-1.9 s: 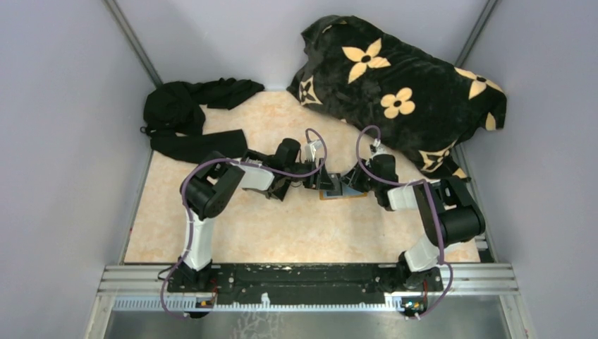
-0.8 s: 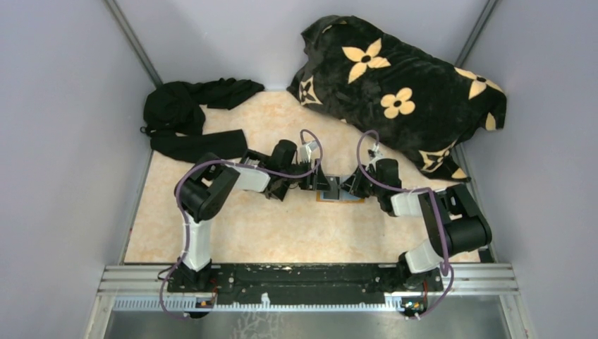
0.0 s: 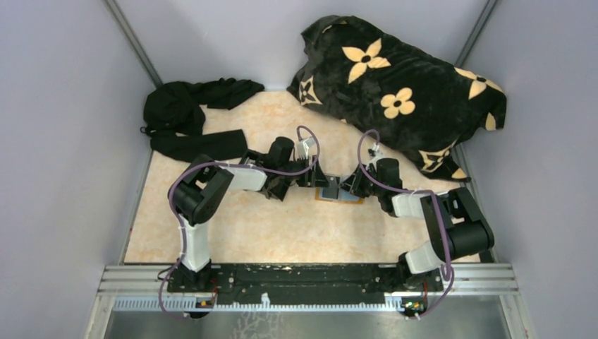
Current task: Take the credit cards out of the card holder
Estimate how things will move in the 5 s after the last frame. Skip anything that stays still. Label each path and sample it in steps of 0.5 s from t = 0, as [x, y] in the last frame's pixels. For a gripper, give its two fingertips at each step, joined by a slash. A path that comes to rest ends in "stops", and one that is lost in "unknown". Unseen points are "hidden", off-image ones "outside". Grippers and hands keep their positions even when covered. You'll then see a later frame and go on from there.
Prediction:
black credit card: [330, 187] [331, 187] [331, 187] [332, 186] [331, 186] [331, 186] [335, 183] [344, 180] [344, 176] stops
robot's right gripper: [339, 185]/[341, 186] [339, 185]/[341, 186] [339, 185]/[344, 186] [337, 183]/[340, 184] [337, 184]/[340, 185] [338, 184]/[338, 184] [342, 181]/[342, 181] [351, 174]/[351, 174] [351, 169]/[351, 169] stops

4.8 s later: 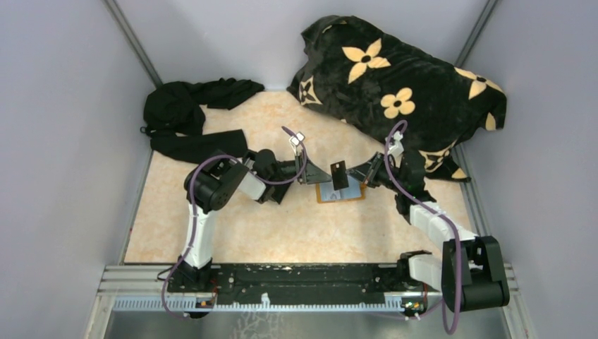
black credit card: [339, 175] [339, 175] [339, 175] [340, 175] [337, 171] [312, 155] [276, 164] [265, 168] [263, 170] stops
robot's left gripper: [331, 179]/[332, 178] [335, 180]/[335, 180] [336, 180]/[336, 180] [336, 179]/[336, 179] [335, 174]/[335, 174] [310, 155]/[310, 155] [272, 169]/[272, 169] [266, 173]/[266, 173] [265, 178]/[265, 178] stops

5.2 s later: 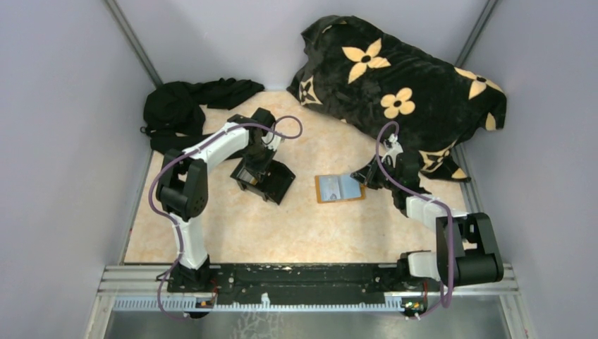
robot's left gripper: [260, 181]/[261, 181] [254, 178]/[258, 179] [250, 165]/[254, 167] [273, 129]/[277, 130] [292, 148]/[316, 156] [272, 153]/[297, 155] [273, 155]/[298, 158] stops
robot's right gripper: [352, 174]/[352, 174] [351, 174]/[352, 174] [351, 175]/[351, 175] [341, 177]/[346, 177] [328, 181]/[340, 178] [324, 191]/[334, 188] [331, 188]/[331, 188] [323, 189]/[337, 184] [323, 192]/[334, 189] [328, 189]/[328, 189] [326, 188]/[326, 188]

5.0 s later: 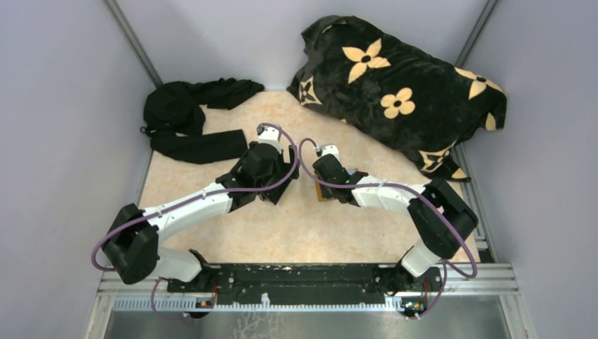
orange card holder with blue sleeves: [340, 184] [343, 184] [342, 185] [342, 185] [342, 185] [342, 185] [342, 184] [337, 187] [337, 192] [333, 193] [329, 196]
robot's left gripper: [274, 158]/[298, 161] [279, 161]/[303, 164] [296, 171]/[317, 175] [298, 171]/[318, 173] [278, 159]/[299, 159] [276, 163]/[297, 163] [275, 163]/[296, 163] [281, 167]/[301, 168] [287, 169]/[307, 171] [296, 176]/[313, 178] [317, 192]/[317, 192]
robot's right gripper: [326, 188]/[326, 188] [336, 184]/[336, 184] [345, 182]/[345, 182] [336, 184]/[349, 184] [316, 183]/[329, 181] [324, 187]/[333, 185] [327, 184]/[327, 184] stops

